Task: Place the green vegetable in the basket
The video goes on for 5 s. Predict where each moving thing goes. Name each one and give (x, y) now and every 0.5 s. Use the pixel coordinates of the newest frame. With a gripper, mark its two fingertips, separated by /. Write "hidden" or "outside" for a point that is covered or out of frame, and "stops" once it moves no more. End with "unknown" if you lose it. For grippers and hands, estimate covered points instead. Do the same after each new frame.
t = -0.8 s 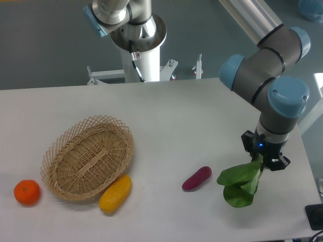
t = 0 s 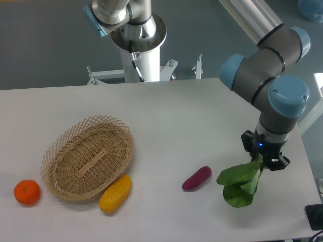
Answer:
green bok choy: (244, 180) (230, 182) (193, 179) (148, 174) (116, 163) (97, 160) (93, 165) stops
gripper: (264, 168)/(254, 161) (251, 170)/(242, 162) (219, 172)/(210, 164) (168, 163)/(161, 155) (132, 158)/(126, 150) (112, 149)/(108, 140) (109, 156)/(98, 135) (129, 163)/(115, 142) (172, 179)/(153, 159) (224, 180)/(200, 161) (253, 177)/(228, 157)

